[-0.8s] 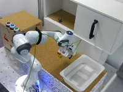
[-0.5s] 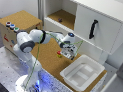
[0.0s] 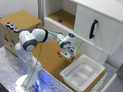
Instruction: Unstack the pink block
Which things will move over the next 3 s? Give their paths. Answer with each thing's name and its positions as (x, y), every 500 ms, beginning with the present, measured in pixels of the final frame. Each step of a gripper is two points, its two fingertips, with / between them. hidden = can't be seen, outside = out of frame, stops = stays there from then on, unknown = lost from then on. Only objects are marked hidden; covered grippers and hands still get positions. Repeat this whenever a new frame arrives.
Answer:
gripper: (69, 56)/(66, 54) (64, 54)/(63, 54) (57, 50)/(57, 50) (53, 49)/(53, 49) (57, 51)/(57, 51) (61, 53)/(61, 53) (61, 53)/(61, 53)

